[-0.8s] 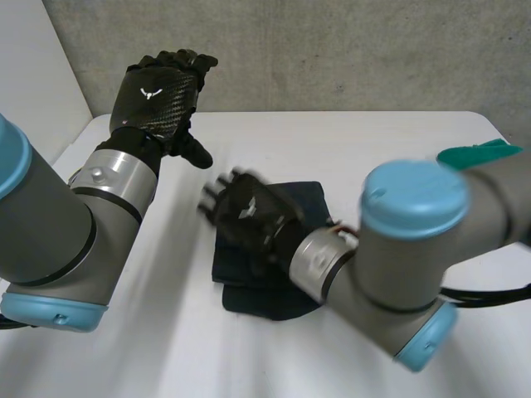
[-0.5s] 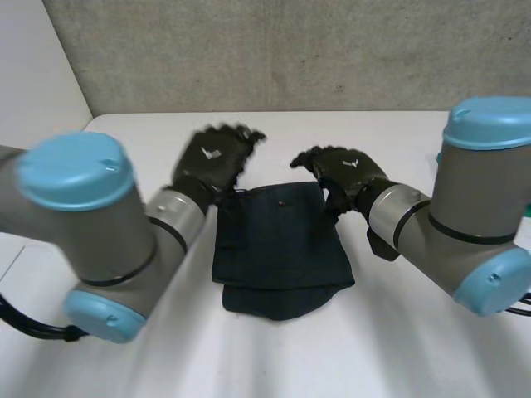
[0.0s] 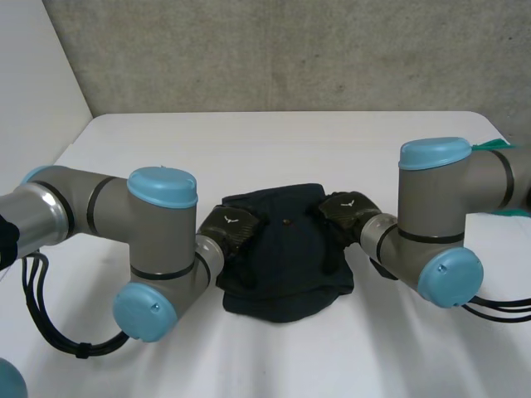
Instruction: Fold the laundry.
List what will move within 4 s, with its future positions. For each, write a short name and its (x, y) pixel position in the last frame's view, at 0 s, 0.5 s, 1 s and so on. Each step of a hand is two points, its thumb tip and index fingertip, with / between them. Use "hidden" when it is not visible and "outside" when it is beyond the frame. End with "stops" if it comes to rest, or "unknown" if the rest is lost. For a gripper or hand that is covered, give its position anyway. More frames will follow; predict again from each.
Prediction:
dark folded shorts: (282, 252) (280, 252) (278, 251) (275, 247) (272, 235) (269, 222) (387, 187) (469, 77) (497, 165)
left robot hand: (250, 284)/(267, 219) (247, 250)/(293, 163) (246, 237)/(302, 141) (246, 237)/(300, 142) (246, 238)/(301, 144) (246, 238)/(300, 144) (246, 238)/(300, 143) (247, 240)/(300, 147) (250, 247)/(302, 154)
right robot hand: (329, 269)/(309, 211) (324, 294)/(302, 219) (311, 289)/(292, 219) (295, 263)/(283, 211) (286, 240)/(275, 201) (283, 225)/(273, 190) (397, 191)/(390, 153) (500, 80)/(493, 41) outside

